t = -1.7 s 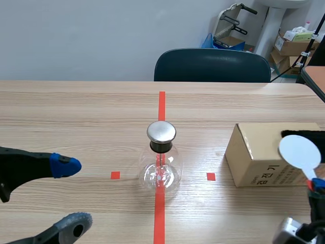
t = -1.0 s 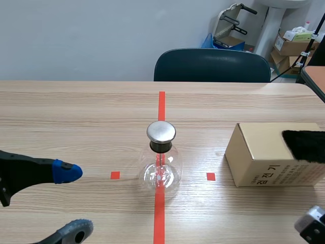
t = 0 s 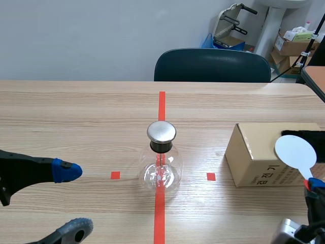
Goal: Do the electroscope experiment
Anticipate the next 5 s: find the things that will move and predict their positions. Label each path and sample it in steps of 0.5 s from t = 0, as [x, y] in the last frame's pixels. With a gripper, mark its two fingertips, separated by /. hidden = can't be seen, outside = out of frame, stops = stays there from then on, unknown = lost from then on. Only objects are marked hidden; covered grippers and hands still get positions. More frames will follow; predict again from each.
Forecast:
white round paddle: [297, 155] [303, 155] [307, 154] [308, 152] [309, 149] [310, 148] [297, 119] [276, 102] [255, 104] [233, 106] [223, 109]
robot's left gripper: [79, 174]/[88, 215] [84, 172]/[94, 212] [84, 172]/[94, 212] [83, 170]/[94, 208] [83, 173]/[94, 212] [82, 173]/[94, 210] [76, 163]/[90, 190] [92, 160]/[94, 163] [84, 159]/[86, 161] [105, 174]/[105, 175] [120, 178]/[120, 178]
robot's right gripper: [315, 187]/[316, 186] [324, 188]/[324, 187] outside outside outside outside outside [281, 127]/[282, 126] [252, 126]/[252, 125] [238, 133]/[238, 132] [230, 136]/[230, 136]

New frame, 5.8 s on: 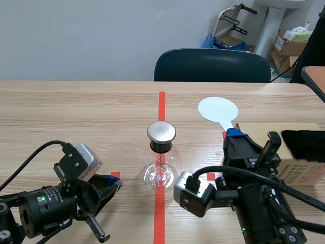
white round paddle: [219, 112] [219, 112] [219, 112] [219, 112] [219, 112] [219, 112] [219, 112] [215, 112] [196, 116] [167, 125] [157, 129]
robot's right gripper: [230, 137]/[230, 136] [230, 137]/[230, 136] [230, 137]/[230, 136] [230, 137]/[230, 136] [230, 137]/[230, 136] [230, 137]/[230, 136] [230, 137]/[230, 136] [230, 137]/[230, 136] [210, 140]/[211, 139] [184, 150]/[184, 149] [179, 152]/[179, 152]

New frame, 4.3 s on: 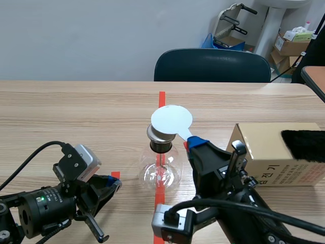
white round paddle: [174, 122] [157, 129] [158, 128] [178, 125] [210, 120] [243, 115] [201, 121] [172, 130] [164, 134] [178, 129] [221, 121]
robot's right gripper: [193, 146]/[193, 145] [179, 152]/[179, 152] [179, 152]/[179, 152] [201, 142]/[201, 141] [243, 145]/[243, 144] [253, 143]/[253, 142] [220, 145]/[220, 145] [188, 158]/[188, 157] [186, 159]/[186, 158] [191, 157]/[191, 156] [228, 146]/[229, 145]

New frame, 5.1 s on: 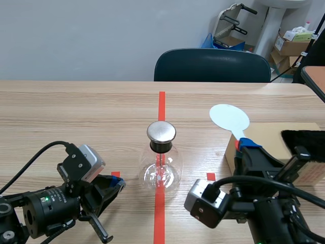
white round paddle: [231, 120] [246, 121] [246, 121] [245, 120] [245, 120] [225, 121] [182, 124] [171, 133] stops
robot's right gripper: [239, 146]/[239, 145] [254, 147]/[255, 146] [254, 147]/[255, 146] [254, 147]/[255, 146] [254, 147]/[255, 146] [236, 143]/[237, 143] [199, 151]/[199, 151] [191, 158]/[192, 157] stops

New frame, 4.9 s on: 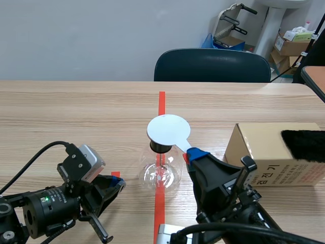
white round paddle: [171, 132] [171, 132] [171, 132] [187, 128] [203, 124] [218, 121] [231, 120] [230, 120] [179, 128] [163, 135] [164, 135]
robot's right gripper: [191, 158]/[192, 157] [191, 158]/[192, 157] [191, 158]/[192, 157] [191, 158]/[192, 157] [196, 156]/[197, 155] [242, 146]/[243, 145] [259, 146]/[260, 145] [244, 146]/[244, 145] [197, 155]/[197, 154] [185, 161]/[185, 160] [185, 161]/[185, 160]

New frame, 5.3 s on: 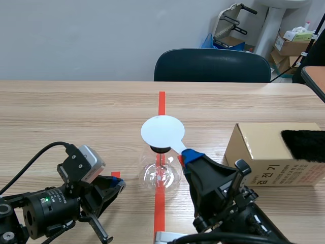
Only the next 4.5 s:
white round paddle: [165, 134] [205, 126] [244, 118] [237, 118] [190, 125] [169, 132] [165, 134] [177, 129] [213, 121] [230, 117]
robot's right gripper: [186, 160]/[187, 159] [217, 148]/[217, 147] [259, 144]/[259, 143] [249, 144]/[250, 143] [208, 151]/[208, 150] [187, 159]/[187, 159] [187, 159]/[187, 159] [193, 156]/[194, 156] [229, 146]/[229, 145] [242, 144]/[242, 143]

